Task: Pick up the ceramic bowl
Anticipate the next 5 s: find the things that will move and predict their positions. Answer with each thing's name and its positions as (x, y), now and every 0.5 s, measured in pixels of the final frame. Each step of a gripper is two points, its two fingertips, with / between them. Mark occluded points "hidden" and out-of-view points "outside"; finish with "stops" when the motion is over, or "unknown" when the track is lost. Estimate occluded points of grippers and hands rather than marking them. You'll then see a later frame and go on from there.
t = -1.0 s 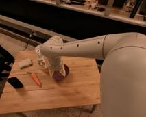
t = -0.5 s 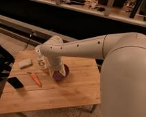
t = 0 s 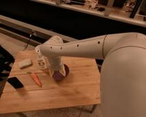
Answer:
purple ceramic bowl: (60, 72) (60, 72) (60, 72) (60, 72) (60, 72) (60, 72) (60, 72) (60, 72) (60, 72) (61, 70) (62, 68)
robot's right gripper: (52, 76)/(66, 75) (52, 76)/(66, 75) (52, 76)/(66, 75) (52, 76)/(66, 74) (48, 76)/(62, 73) (45, 75)/(59, 72) (44, 73)/(57, 69) (45, 74)/(58, 70) (48, 74)/(60, 71) (49, 74)/(60, 71) (53, 70)/(55, 70)

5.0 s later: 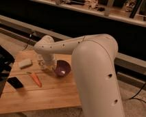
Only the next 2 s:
purple ceramic bowl: (62, 68) (63, 67) (63, 64) (62, 62) (62, 61)
robot's right gripper: (53, 70)/(55, 70) (54, 69)/(55, 69) (54, 66)/(55, 66) (52, 64)/(53, 63) (51, 60)/(53, 60)

